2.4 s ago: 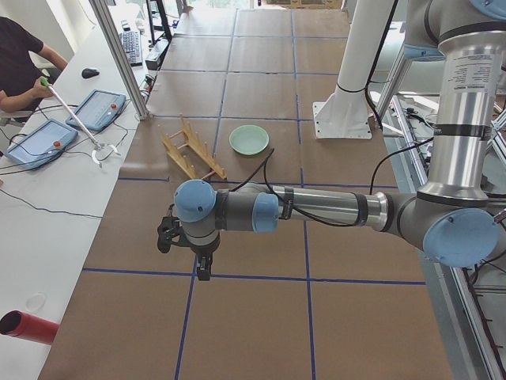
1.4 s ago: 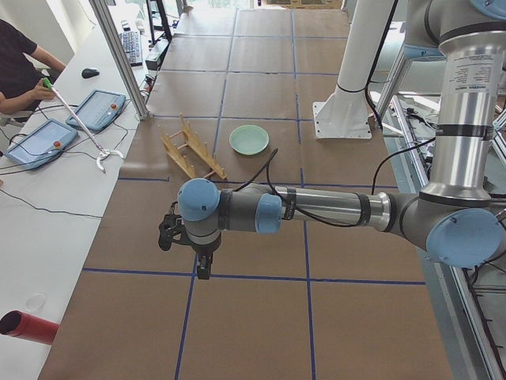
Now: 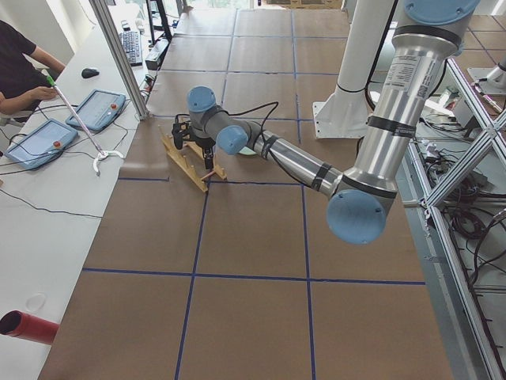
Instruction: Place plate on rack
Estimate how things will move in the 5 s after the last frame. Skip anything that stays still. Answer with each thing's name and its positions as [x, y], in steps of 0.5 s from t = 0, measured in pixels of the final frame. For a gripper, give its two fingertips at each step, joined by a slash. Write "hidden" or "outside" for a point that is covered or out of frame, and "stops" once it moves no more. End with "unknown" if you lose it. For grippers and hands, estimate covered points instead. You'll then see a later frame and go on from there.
light green plate: [249, 139] [249, 139] [249, 139] [249, 139] [249, 139] [249, 139] [248, 139] [241, 135] [213, 115] [186, 95] [178, 99]
black robot gripper: [209, 169]/[209, 167] [222, 156]/[222, 154] [235, 142]/[235, 140] [248, 129]/[248, 127] [248, 130]/[248, 128] [248, 131]/[248, 130] [248, 131]/[248, 130] [240, 124]/[240, 122] [214, 101]/[213, 99] [188, 79]/[186, 78] [180, 88]/[179, 86]

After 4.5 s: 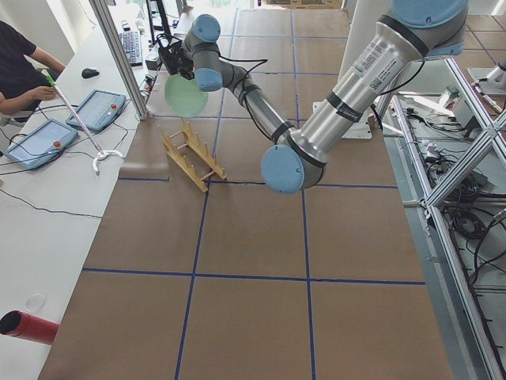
light green plate: [186, 95] [179, 98] [171, 102] [167, 106] [169, 111] [171, 116] [175, 122] [174, 124] [172, 125] hidden hidden
black robot gripper: [188, 79]/[187, 78] [181, 88]/[179, 86] [173, 96]/[171, 94] [168, 103]/[167, 101] [170, 106]/[169, 103] [173, 109]/[171, 107] [176, 115]/[175, 113] [177, 118]/[174, 115] [176, 128]/[173, 125] [175, 153]/[174, 150] [174, 178]/[174, 175]

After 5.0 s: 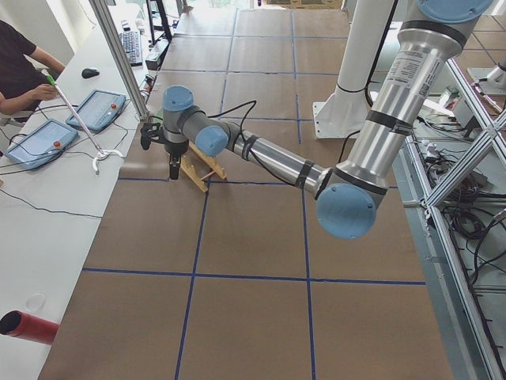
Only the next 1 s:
black robot gripper: [174, 180]/[174, 177] [194, 250]/[196, 247] [217, 276]/[218, 273]

